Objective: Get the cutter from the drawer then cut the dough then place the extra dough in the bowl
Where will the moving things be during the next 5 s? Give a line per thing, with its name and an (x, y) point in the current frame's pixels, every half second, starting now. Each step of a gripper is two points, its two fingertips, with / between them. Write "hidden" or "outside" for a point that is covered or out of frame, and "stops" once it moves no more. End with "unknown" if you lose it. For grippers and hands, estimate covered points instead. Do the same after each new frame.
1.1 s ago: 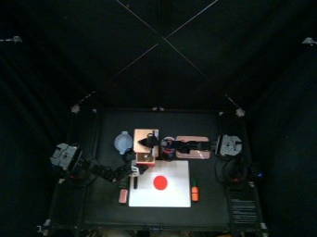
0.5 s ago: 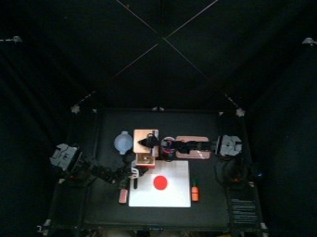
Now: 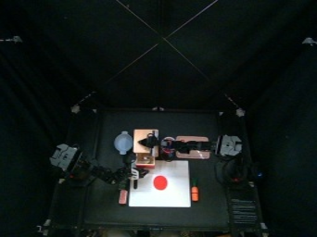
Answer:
left gripper: (149, 171)/(149, 172) (148, 171)/(148, 172) (145, 171)/(145, 172) (143, 172)/(143, 174) (141, 171)/(141, 173) (138, 166)/(138, 168) (135, 165)/(135, 167) stops
right gripper: (138, 142)/(138, 143) (138, 142)/(138, 143) (138, 142)/(138, 143) (138, 142)/(138, 143) (139, 145)/(139, 147) (142, 152)/(142, 155) (143, 156)/(143, 160) stops

